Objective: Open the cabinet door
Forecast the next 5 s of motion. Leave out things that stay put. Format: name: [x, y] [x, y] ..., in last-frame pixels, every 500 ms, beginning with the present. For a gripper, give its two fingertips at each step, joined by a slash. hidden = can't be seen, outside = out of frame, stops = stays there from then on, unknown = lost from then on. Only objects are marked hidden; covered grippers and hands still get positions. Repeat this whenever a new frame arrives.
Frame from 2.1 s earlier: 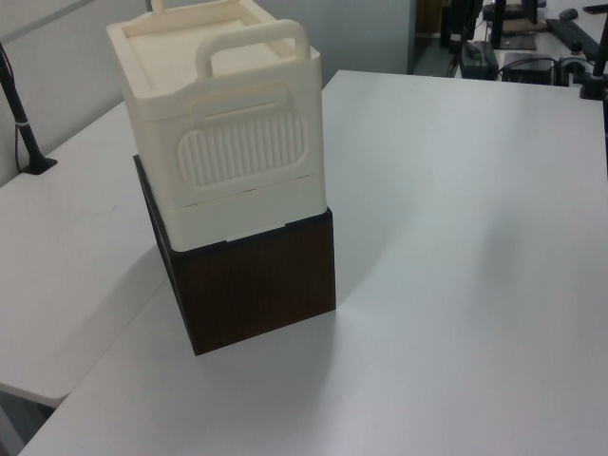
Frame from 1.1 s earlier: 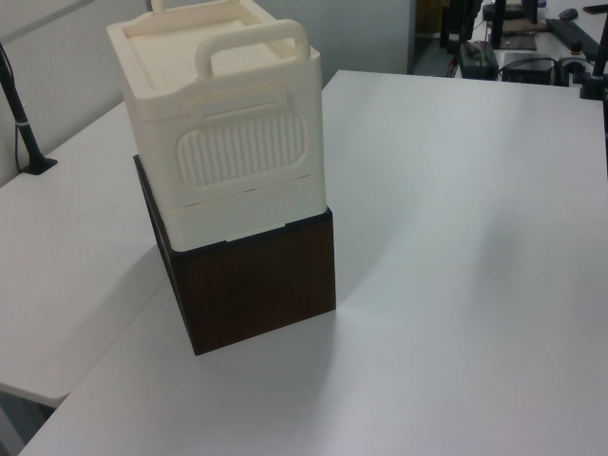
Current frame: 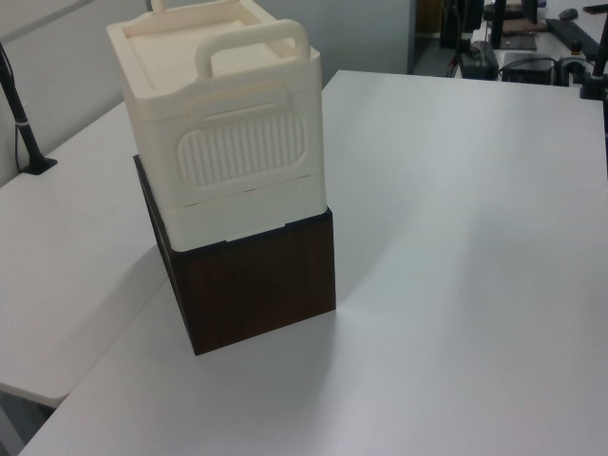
cream cabinet door: [282, 101] [282, 101] [282, 101] [282, 101] [282, 101] [282, 101] [282, 101] [282, 101] [284, 100] [300, 95] [317, 88]
gripper: [450, 37]/[461, 53] [435, 50]/[448, 58] [400, 44]/[411, 50] [373, 59]/[382, 65] [350, 82]/[359, 88] [329, 95]/[338, 103] [316, 103]/[324, 111] [317, 110]/[320, 113] [320, 108]/[323, 111] [344, 98]/[347, 101] [376, 81]/[379, 83]

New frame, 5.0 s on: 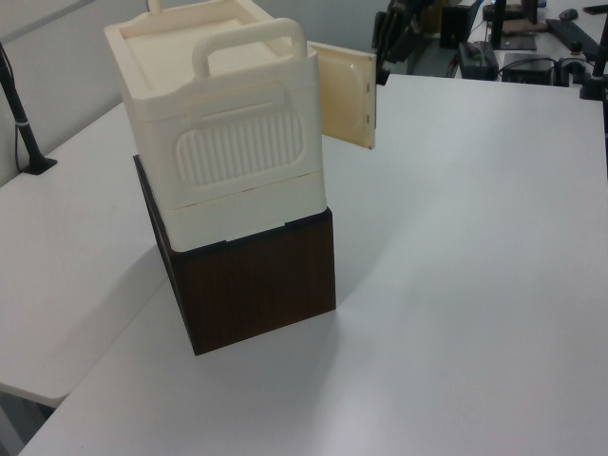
cream cabinet door: [316, 88] [328, 80] [330, 73] [329, 70] [329, 69] [329, 68] [329, 68] [327, 67] [318, 61] [309, 57] [308, 56]
gripper: [374, 82]/[377, 85] [398, 43]/[404, 51] [426, 16]/[426, 26] outside/[445, 7] outside/[472, 6] [454, 14]/[440, 25] [425, 31]/[398, 37] [424, 39]/[393, 46] [432, 24]/[400, 30] [447, 23]/[421, 33] [472, 20]/[458, 35]

